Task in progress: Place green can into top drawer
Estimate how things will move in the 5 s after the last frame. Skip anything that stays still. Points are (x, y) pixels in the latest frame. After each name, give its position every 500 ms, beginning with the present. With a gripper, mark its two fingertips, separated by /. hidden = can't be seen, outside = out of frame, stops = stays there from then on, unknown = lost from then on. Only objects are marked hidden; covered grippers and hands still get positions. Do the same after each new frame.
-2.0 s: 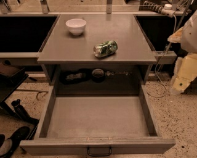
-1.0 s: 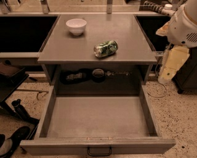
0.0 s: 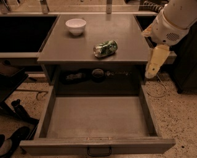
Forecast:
green soda can: (106, 49) (106, 49) (106, 49) (106, 49) (106, 49) (106, 49) (106, 49) (106, 49) (106, 50) (109, 51) (115, 51)
robot gripper with yellow fingers: (149, 76)/(142, 34) (141, 71)/(135, 29) (134, 67)/(127, 28) (127, 66)/(120, 29) (120, 64)/(113, 30) (115, 61)/(106, 30) (110, 61)/(100, 31) (108, 62)/(100, 36) (106, 60)/(99, 43) (107, 60)/(102, 46) (112, 60)/(107, 46)

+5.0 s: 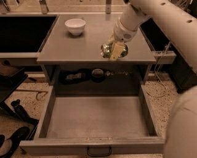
green soda can: (115, 51) (113, 62) (112, 70) (110, 77) (109, 83) (106, 93) (102, 102) (101, 104) (98, 109) (97, 111) (97, 111)
robot gripper with yellow fingers: (112, 60)/(107, 46) (109, 72)/(106, 56) (107, 80)/(105, 64) (106, 86)/(104, 70) (105, 93)/(102, 77) (102, 102)/(100, 87) (99, 111)/(98, 97) (98, 113)/(96, 98) (95, 118)/(93, 103) (94, 120)/(92, 105) (93, 119)/(92, 104)

